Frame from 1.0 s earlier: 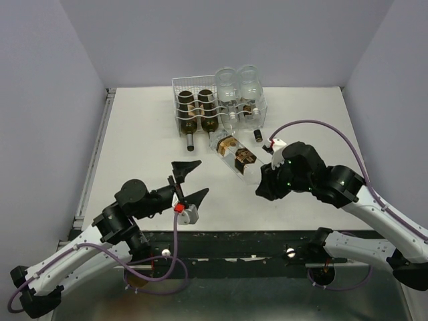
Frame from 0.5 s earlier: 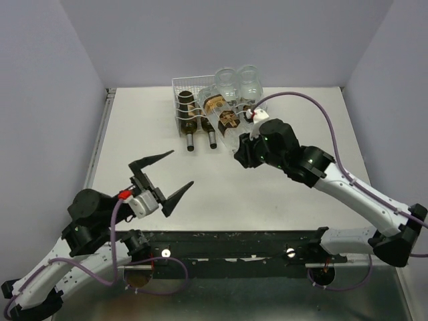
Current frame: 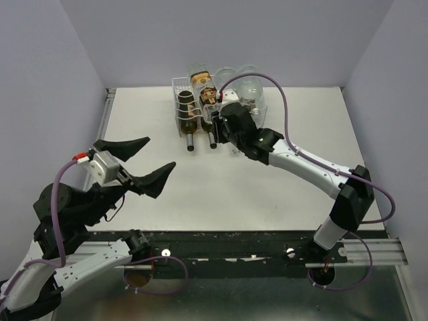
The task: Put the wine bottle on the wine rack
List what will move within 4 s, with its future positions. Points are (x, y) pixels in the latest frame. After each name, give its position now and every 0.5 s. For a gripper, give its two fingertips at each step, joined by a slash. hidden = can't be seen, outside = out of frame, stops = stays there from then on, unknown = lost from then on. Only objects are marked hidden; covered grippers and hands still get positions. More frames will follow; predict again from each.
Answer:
robot's left gripper: (151, 138)/(175, 161) (154, 143)/(179, 153) (154, 144)/(182, 149) (149, 142)/(178, 146) (146, 144)/(175, 149) (149, 146)/(178, 152) (149, 152)/(176, 159) (128, 154)/(156, 161) (126, 161)/(154, 170)
robot's right gripper: (213, 129)/(220, 126) (210, 126)/(217, 125) (206, 126)/(213, 126) (204, 123)/(211, 123) (204, 123)/(211, 123) (200, 114)/(220, 115) (255, 117)/(277, 120) (297, 140)/(325, 144) (311, 149)/(338, 154)

